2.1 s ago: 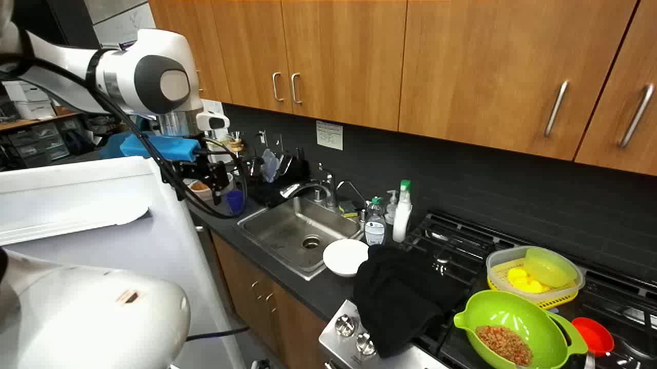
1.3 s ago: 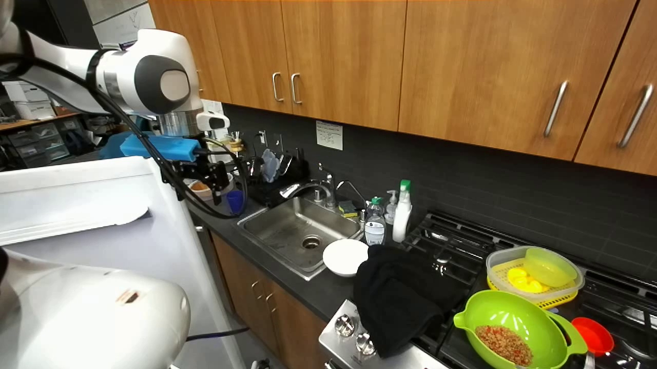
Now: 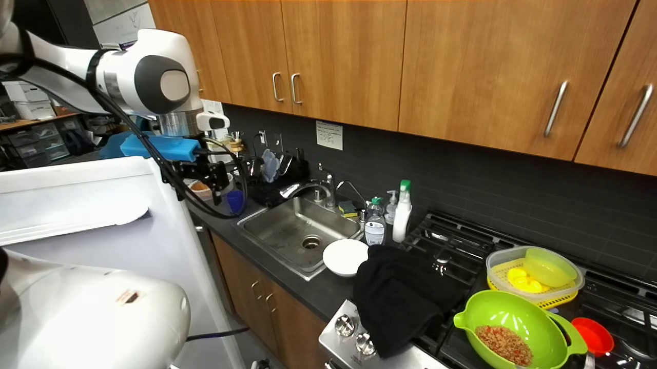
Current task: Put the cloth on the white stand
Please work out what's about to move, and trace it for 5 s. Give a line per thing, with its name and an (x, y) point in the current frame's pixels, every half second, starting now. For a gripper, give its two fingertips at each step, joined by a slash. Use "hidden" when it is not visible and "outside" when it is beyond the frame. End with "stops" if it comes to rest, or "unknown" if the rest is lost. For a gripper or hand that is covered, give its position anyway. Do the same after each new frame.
gripper: (217, 204)/(184, 200) (214, 201)/(182, 199) (193, 191)/(161, 190) (193, 190)/(162, 188) (194, 191)/(162, 190) (211, 205)/(183, 204) (247, 214)/(222, 210) (289, 232)/(267, 223) (301, 242)/(280, 232) (306, 239)/(284, 229) (327, 240)/(305, 230)

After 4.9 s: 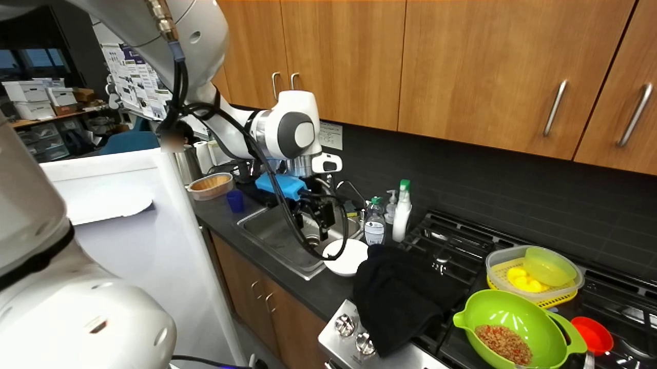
gripper: (323, 239)/(301, 229) (337, 244)/(315, 233) (365, 255)/(340, 246) (376, 261)/(350, 251) (379, 262)/(354, 250) (379, 272)/(354, 260) (383, 282)/(357, 269) (384, 284)/(359, 271) (386, 299)/(366, 287) (389, 301)/(370, 291) (382, 299)/(376, 296)

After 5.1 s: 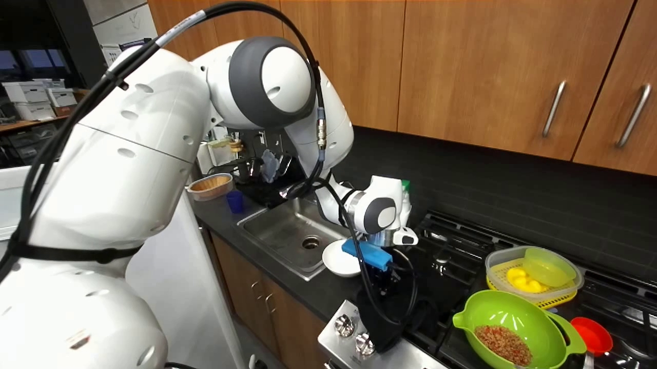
black cloth: (400, 297) (397, 296) (392, 289) (385, 277) (379, 273) (369, 266) (330, 229) (311, 207) (277, 199) (256, 203) (252, 201)
gripper: (381, 299)/(377, 296) (375, 291)/(373, 290) (371, 275)/(369, 274) (364, 256)/(361, 255) (361, 254)/(358, 254) (352, 245)/(349, 245) (331, 202)/(328, 202) (311, 175)/(307, 175) (274, 169)/(270, 170) (254, 172)/(250, 173) (248, 169)/(244, 170)

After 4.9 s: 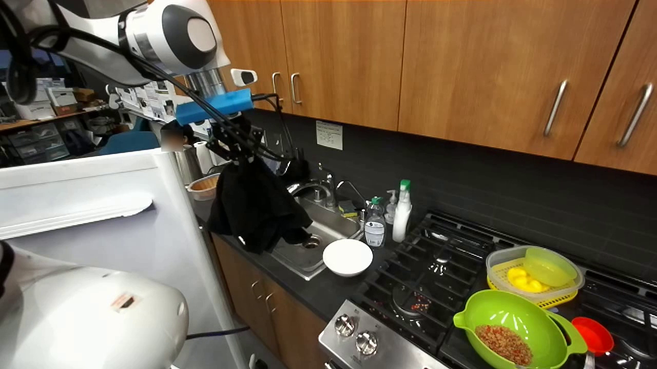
black cloth: (257, 205) (223, 178) (189, 152) (156, 127) (147, 142) (142, 148) (138, 149) (126, 155) (116, 162) (109, 145) (113, 158)
gripper: (251, 172)/(247, 173) (212, 135)/(208, 136) (184, 105)/(180, 106) (147, 83)/(142, 84) (126, 100)/(122, 102) (114, 110)/(110, 112) (109, 108)/(105, 110) (95, 122)/(91, 123) (82, 129)/(78, 131) (90, 105)/(87, 106) (97, 104)/(86, 110)

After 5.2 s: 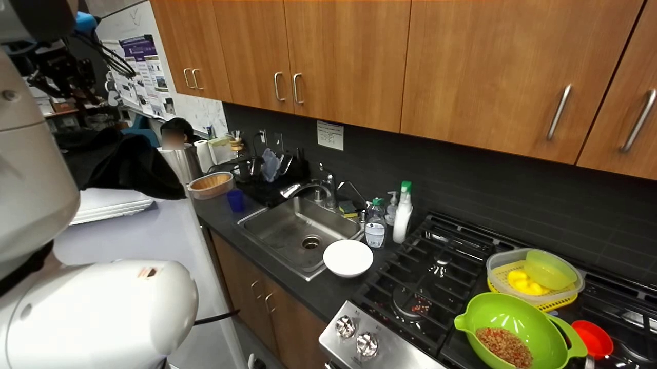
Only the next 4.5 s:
gripper: (97, 104)/(86, 110) (97, 104)/(86, 110) (97, 104)/(86, 110) (97, 104)/(86, 110) (105, 102)/(86, 112) (122, 106)/(90, 120) (135, 118)/(100, 132) (130, 114)/(96, 130) (144, 69)/(116, 86) (173, 82)/(144, 98)

